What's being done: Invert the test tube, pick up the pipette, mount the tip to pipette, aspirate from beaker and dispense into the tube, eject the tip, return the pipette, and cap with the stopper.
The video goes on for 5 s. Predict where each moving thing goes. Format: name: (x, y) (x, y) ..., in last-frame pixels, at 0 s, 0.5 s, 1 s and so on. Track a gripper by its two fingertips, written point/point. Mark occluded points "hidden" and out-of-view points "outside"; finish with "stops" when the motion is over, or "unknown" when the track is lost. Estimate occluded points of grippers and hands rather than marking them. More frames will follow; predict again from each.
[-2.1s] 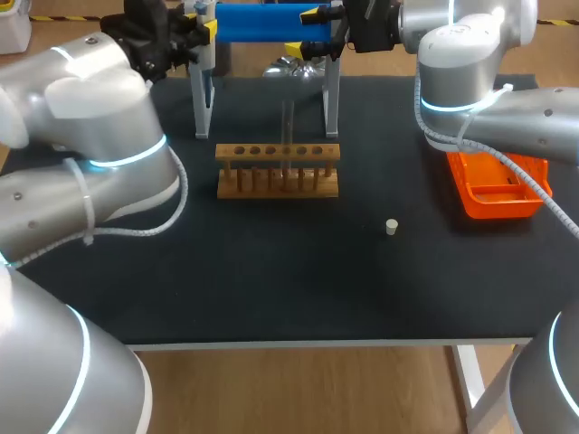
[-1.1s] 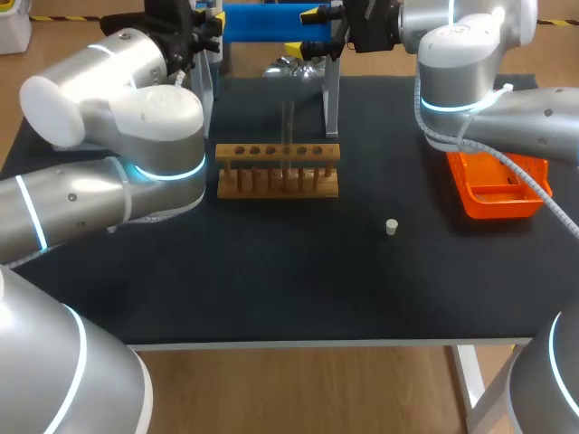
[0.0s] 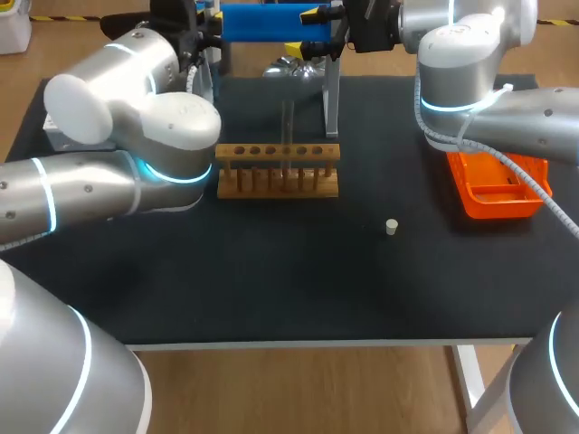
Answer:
robot's left gripper: (209, 12)/(219, 15) (209, 12)/(221, 14) (212, 16)/(223, 17) (212, 17)/(224, 18) (212, 20)/(223, 21) (212, 21)/(223, 22) (205, 19)/(231, 21) outside/(239, 3) outside/(240, 6) (204, 0)/(239, 20) (220, 15)/(243, 41)

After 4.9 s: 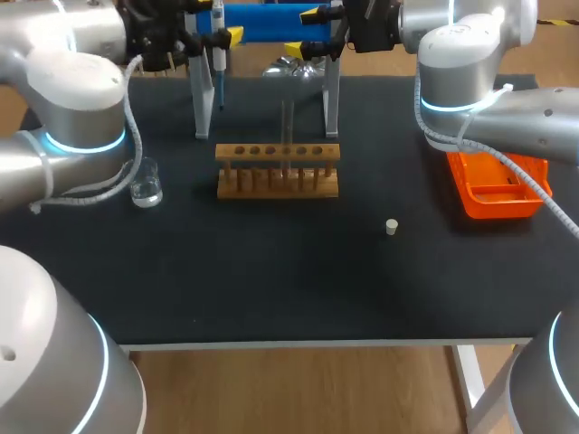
robot's left gripper: (215, 4)/(241, 29) (233, 44)/(252, 74) (260, 66)/(272, 97) (280, 86)/(288, 117) (292, 96)/(299, 126) (298, 104)/(305, 134) (302, 105)/(308, 136) (304, 108)/(309, 139) (307, 112)/(311, 142) stops

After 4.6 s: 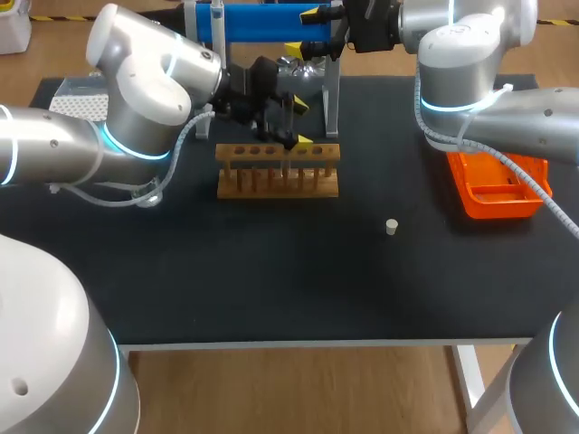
robot's right gripper: (284, 48)/(297, 21) (284, 48)/(297, 21) (310, 69)/(324, 42) (352, 80)/(367, 53) (394, 123)/(410, 96) (406, 190)/(422, 161) (398, 218)/(417, 191) (392, 232)/(412, 205) (384, 236)/(402, 210) (378, 235)/(395, 212) (377, 233)/(391, 215)

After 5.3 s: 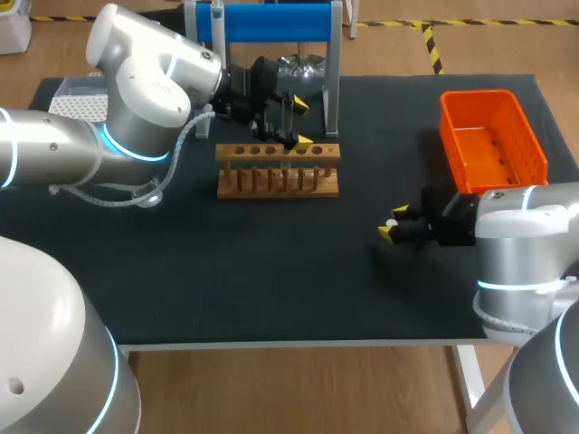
small white stopper: (392, 227) (392, 227) (392, 227) (392, 227) (392, 227) (391, 227) (388, 219) (380, 189) (367, 144) (345, 116) (326, 95)
robot's right gripper: (378, 231)/(390, 217) (380, 230)/(390, 218) (380, 228)/(389, 218) (381, 229)/(390, 219) (381, 229)/(389, 219) (384, 227)/(388, 222) (381, 224)/(385, 218) (373, 194)/(376, 188) (361, 143)/(364, 136) (337, 119)/(338, 112) (318, 99)/(319, 92)

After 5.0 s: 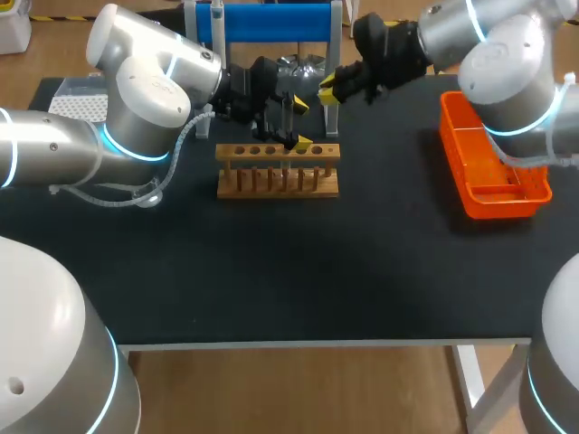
small white stopper: (326, 95) (308, 88) (299, 89) (295, 89) (293, 92) (290, 94) stops
robot's right gripper: (318, 99)/(319, 92) (302, 91)/(303, 85) (292, 92)/(293, 86) (288, 92)/(289, 86) (286, 96)/(287, 90) (283, 99)/(284, 93) stops

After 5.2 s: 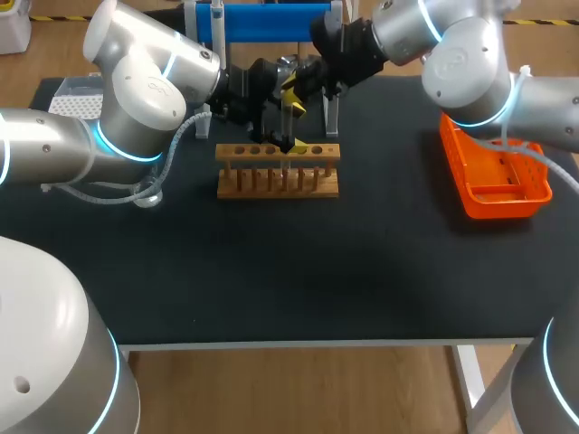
robot's right gripper: (280, 99)/(281, 93) (280, 100)/(281, 94) (279, 98)/(280, 92) (279, 97)/(280, 91) (281, 99)/(282, 94) (279, 99)/(280, 93) (279, 104)/(280, 98) (280, 110)/(282, 100) (290, 113)/(294, 82) (300, 99)/(300, 88) (290, 89)/(290, 89)

